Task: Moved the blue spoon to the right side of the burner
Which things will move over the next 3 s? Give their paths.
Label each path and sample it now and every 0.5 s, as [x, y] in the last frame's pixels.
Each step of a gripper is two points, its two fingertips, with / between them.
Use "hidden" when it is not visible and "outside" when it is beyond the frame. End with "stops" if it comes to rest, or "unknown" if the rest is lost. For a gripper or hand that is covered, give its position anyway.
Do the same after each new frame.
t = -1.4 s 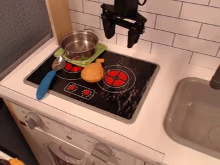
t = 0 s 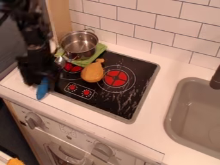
blue-handled spoon: [50, 78] [46, 76] [41, 75] [85, 62] [132, 71] [134, 73] [133, 75]
black robot gripper: [32, 85]/[52, 90] [31, 84]/[48, 89] [29, 84]/[43, 87] [74, 69]/[87, 73] [120, 79]/[134, 83] [122, 80]/[137, 85] [117, 78]/[140, 87]

